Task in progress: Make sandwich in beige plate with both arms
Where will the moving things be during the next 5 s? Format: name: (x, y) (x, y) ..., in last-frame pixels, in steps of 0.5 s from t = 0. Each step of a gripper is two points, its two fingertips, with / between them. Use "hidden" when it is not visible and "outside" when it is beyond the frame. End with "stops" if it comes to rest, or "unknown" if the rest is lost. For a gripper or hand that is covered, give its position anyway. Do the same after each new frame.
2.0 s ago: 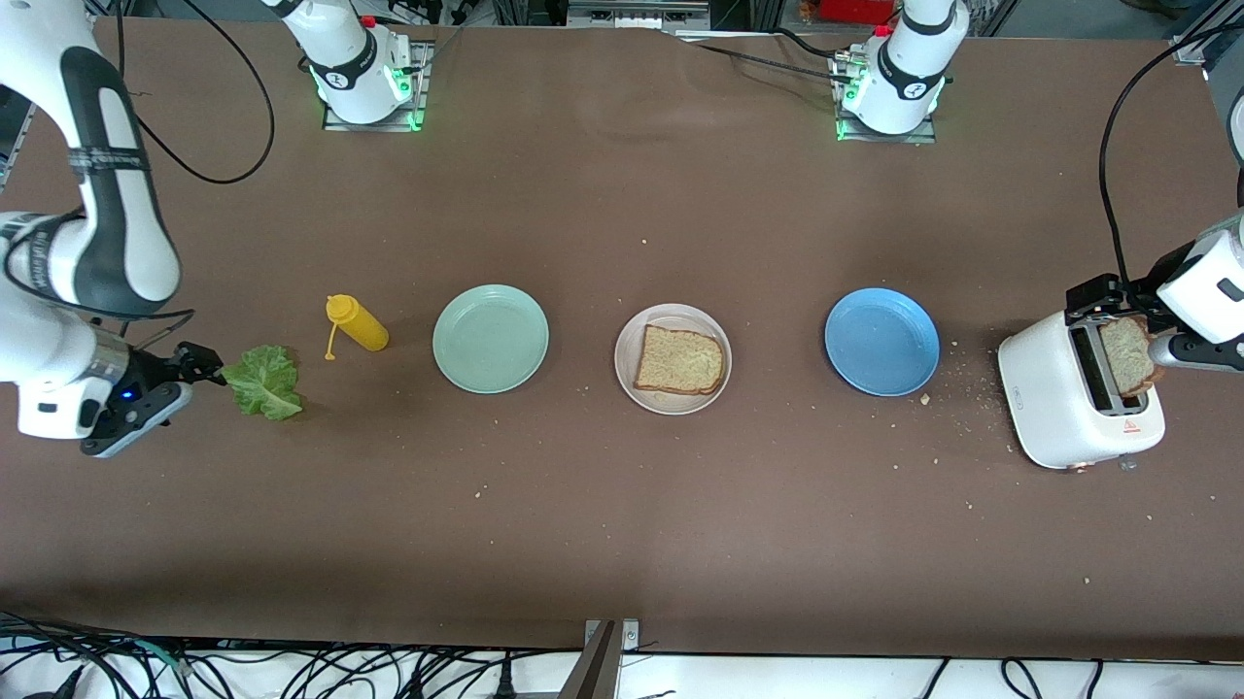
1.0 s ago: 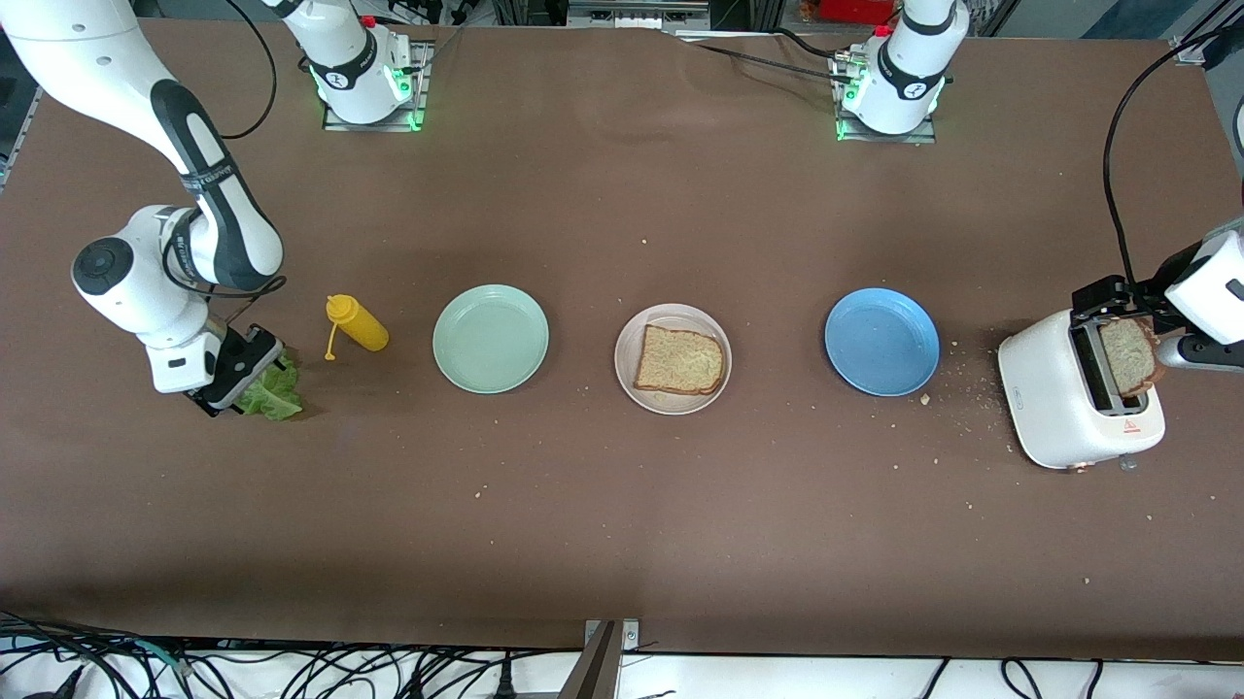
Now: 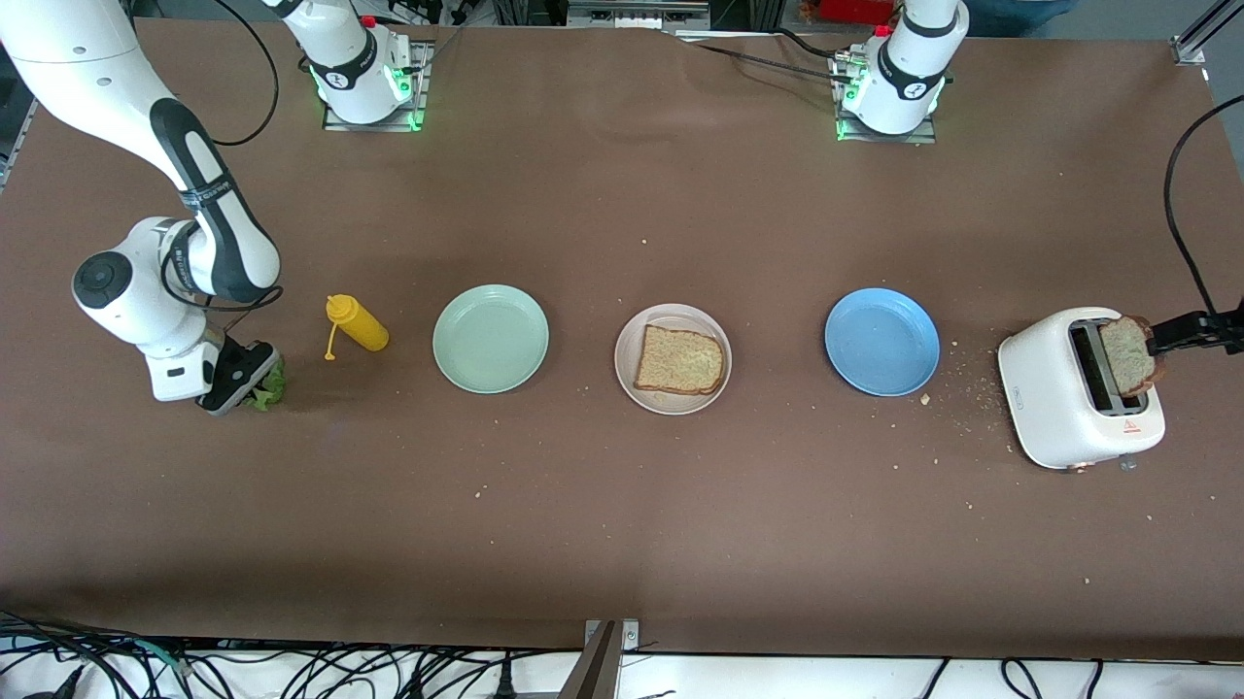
green lettuce leaf: (262, 384) (252, 388) (343, 355) (508, 321) (624, 333) (671, 346) (681, 352) stops
slice of bread: (1127, 357) (1127, 357) (1129, 357) (1134, 357) (1167, 335) (1124, 332) (1103, 331) (1091, 329) (1076, 327) (1040, 317) (905, 310)
robot's left gripper: (1152, 348)/(1225, 347) (1137, 357)/(1198, 355) (1120, 350)/(1166, 349) (1136, 349)/(1144, 349) (1187, 322)/(1194, 321) (1147, 315)/(1152, 315) (1103, 317)/(1108, 317) (1101, 316)/(1105, 316) (1099, 313)/(1104, 313) (1058, 299)/(1062, 300) (930, 297)/(931, 298)
robot's right gripper: (258, 398)/(263, 394) (240, 403)/(244, 399) (339, 368)/(344, 365) (496, 325)/(501, 323) (619, 339)/(623, 336) (660, 362)/(663, 359) (675, 351)/(677, 347) (670, 349)/(672, 346) (661, 362)/(682, 330) (638, 377)/(671, 334) (450, 388)/(508, 351)

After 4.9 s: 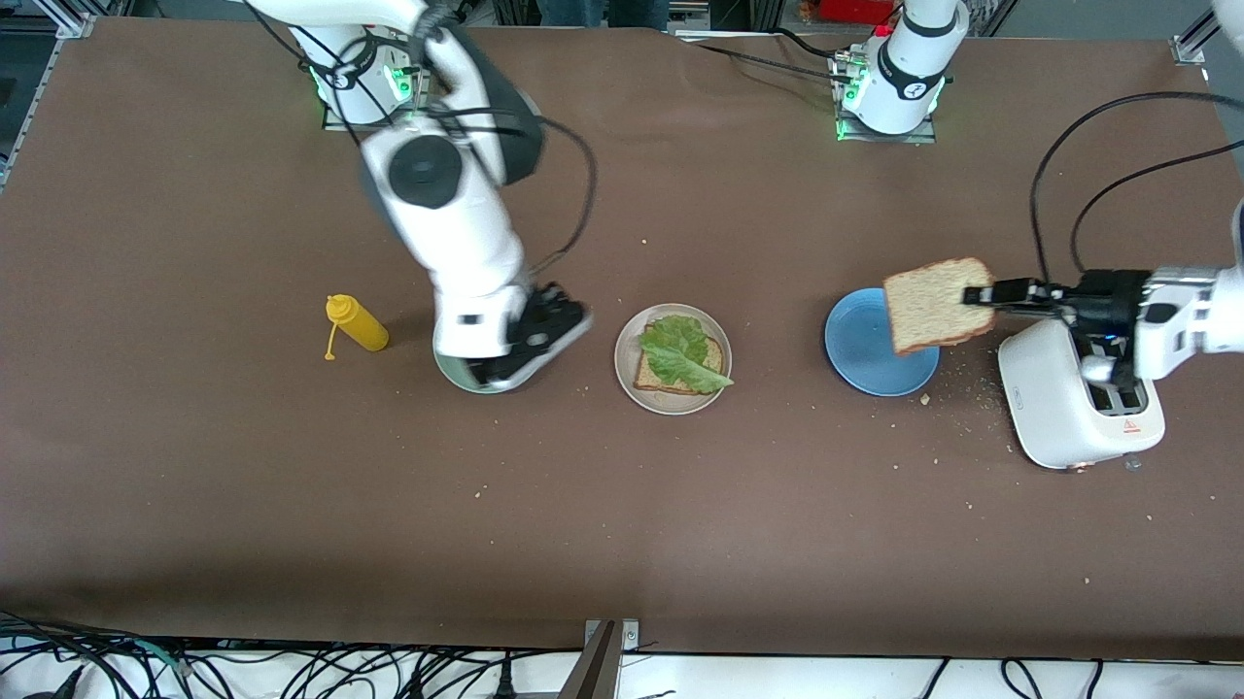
slice of bread: (939, 305) (799, 325) (708, 348) (680, 358) stops
robot's left gripper: (966, 294)/(969, 295) (818, 318)/(820, 319) (722, 341)/(724, 342) (697, 350)/(699, 353) (699, 349)/(711, 366) (730, 345)/(754, 368) (808, 343)/(852, 371) (904, 302)/(971, 336) (987, 260)/(1071, 278) (1022, 257)/(1107, 269) (1022, 245)/(1108, 256)
robot's right gripper: (512, 382)/(563, 342) (303, 386)/(374, 359) (222, 379)/(296, 360) (206, 377)/(280, 361) (204, 376)/(278, 360) (194, 377)/(269, 362) (188, 377)/(263, 363) (189, 377)/(264, 363) (193, 377)/(268, 362) (193, 373)/(268, 359) (186, 337)/(261, 327)

